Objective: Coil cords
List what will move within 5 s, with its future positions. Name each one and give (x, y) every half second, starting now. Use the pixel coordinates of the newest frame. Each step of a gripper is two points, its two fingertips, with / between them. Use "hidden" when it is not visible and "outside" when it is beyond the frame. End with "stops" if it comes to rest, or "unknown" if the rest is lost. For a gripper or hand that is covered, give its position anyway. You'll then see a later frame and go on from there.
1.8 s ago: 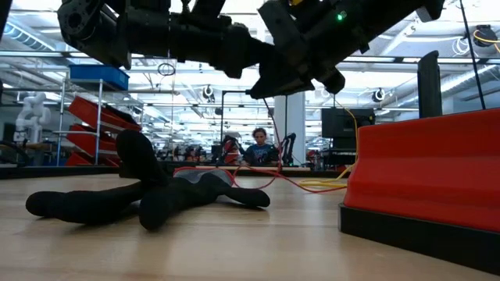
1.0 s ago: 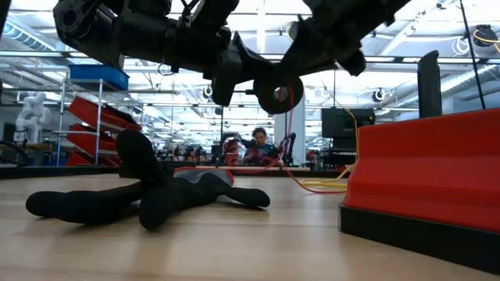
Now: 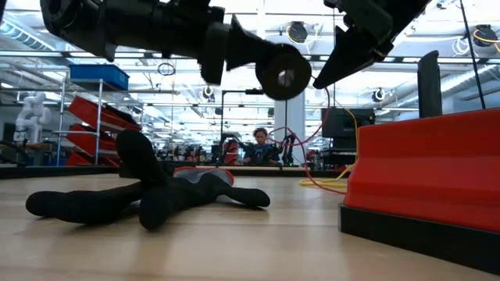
black spool: (284, 73) (279, 42) (274, 10) (272, 3) stops
red cord: (307, 140) (308, 124) (308, 108) (314, 97) (320, 87) (301, 89) (291, 92) stops
robot's left gripper: (281, 48)/(281, 48) outside outside outside outside outside outside outside outside stops
robot's right gripper: (321, 89)/(321, 89) (306, 57)/(306, 57) (301, 47)/(301, 47) (303, 51)/(305, 51) (321, 48)/(323, 48) (327, 47)/(329, 47) (320, 62)/(324, 63) (306, 69)/(310, 71) stops

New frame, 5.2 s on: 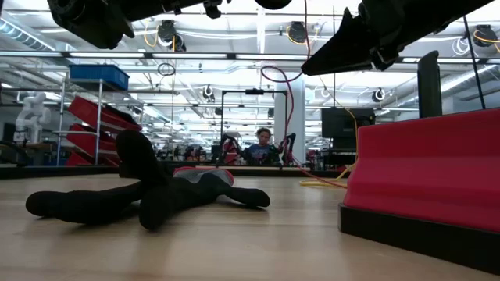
black spool: (273, 3) (273, 3) (273, 3) (273, 3) (273, 4) (273, 4) (274, 4) (275, 7) (278, 17) (277, 45) (277, 67)
red cord: (291, 92) (287, 95) (288, 97) (300, 99) (301, 100) (302, 99) (299, 99) (274, 98) (255, 105) (270, 98) (294, 87)
robot's left gripper: outside outside outside outside outside outside outside outside (277, 4)/(277, 4) (283, 41)/(283, 41) (283, 42)/(283, 42)
robot's right gripper: (306, 71)/(307, 72) (299, 67)/(301, 68) (298, 67)/(301, 68) (300, 77)/(302, 78) (303, 74)/(305, 74) (310, 74)/(312, 74) (312, 74)/(312, 74) (272, 66)/(272, 66) (252, 56)/(252, 56) (254, 49)/(254, 49) (300, 55)/(300, 55)

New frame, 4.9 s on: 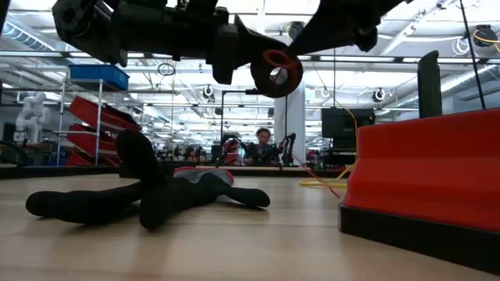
black spool: (277, 70) (280, 52) (280, 50) (280, 49) (280, 48) (281, 40) (282, 31) (284, 22) (291, 15) (298, 7) (303, 2)
red cord: (289, 90) (313, 76) (320, 56) (320, 54) (322, 54) (325, 59) (328, 64) (331, 69) (328, 99) (326, 128) (323, 151)
robot's left gripper: (283, 45)/(283, 45) (284, 33)/(284, 33) (283, 23)/(283, 23) (283, 23)/(283, 23) (283, 22)/(283, 22) (283, 21)/(283, 21) (283, 21)/(283, 21) outside outside outside outside
robot's right gripper: (292, 52)/(292, 52) (319, 78)/(319, 78) (338, 80)/(338, 80) (330, 57)/(330, 60) (318, 97)/(320, 96) (322, 90)/(323, 89) (325, 84)/(325, 84) (348, 127)/(348, 127) (355, 135)/(355, 135) (357, 68)/(357, 68) (349, 36)/(353, 38)

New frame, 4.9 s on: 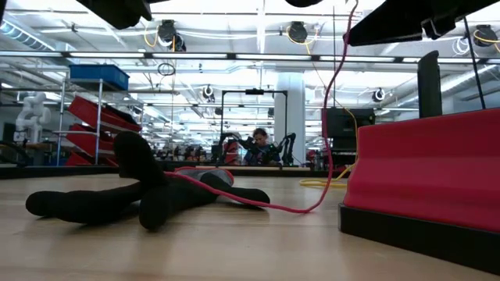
red cord: (323, 152) (323, 148) (324, 149) (328, 148) (332, 145) (332, 145) (335, 141) (321, 149) (312, 153) (303, 154) (291, 156)
robot's right gripper: (348, 40)/(351, 41) (363, 11)/(367, 16) (338, 22)/(343, 28) (345, 13)/(348, 21) (370, 3)/(368, 11) (343, 32)/(344, 38) (380, 2)/(377, 11) (354, 3)/(353, 13) (344, 28)/(344, 35) (340, 41)/(340, 41) (324, 58)/(324, 58)

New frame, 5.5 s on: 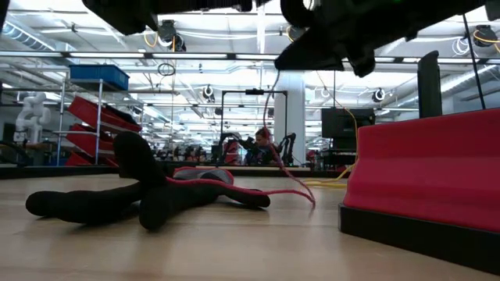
black spool: (307, 8) (309, 33) (309, 48) (309, 50) (313, 27) (314, 20) (314, 21) (314, 18) (314, 17) (315, 15) (315, 5)
red cord: (278, 158) (276, 147) (287, 142) (305, 156) (314, 165) (321, 167) (314, 165) (319, 159) (322, 157) stops
robot's left gripper: outside (313, 6)/(313, 6) (314, 24)/(314, 24) (315, 22)/(315, 22) outside outside outside outside outside outside outside
robot's right gripper: (279, 66)/(279, 66) (275, 39)/(275, 39) (293, 19)/(293, 19) (332, 38)/(332, 38) (346, 58)/(346, 58) (347, 71)/(347, 71) (322, 91)/(326, 93) (300, 107)/(303, 107) (308, 101)/(309, 100) (310, 104)/(311, 104) (313, 105)/(313, 105)

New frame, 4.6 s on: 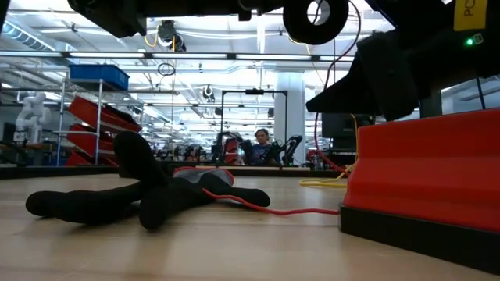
black spool: (316, 14) (314, 4) (312, 4) (310, 7) (309, 16) (309, 28) (309, 54) (309, 58) (312, 37) (315, 16) (306, 7)
red cord: (321, 154) (318, 154) (311, 154) (308, 150) (306, 143) (305, 138) (332, 129) (349, 125) (353, 139) (356, 152) (343, 152)
robot's left gripper: outside outside outside outside (316, 2)/(316, 2) (317, 12)/(317, 12) (314, 28)/(314, 28) (314, 32)/(314, 32) (314, 32)/(314, 32) outside outside
robot's right gripper: (312, 106)/(312, 106) (311, 103)/(311, 103) (279, 89)/(279, 89) (274, 85)/(274, 85) (269, 72)/(269, 72) (257, 60)/(257, 60) (273, 17)/(273, 17) (316, 4)/(316, 4) (353, 55)/(353, 55) (357, 63)/(357, 63) (338, 90)/(338, 90)

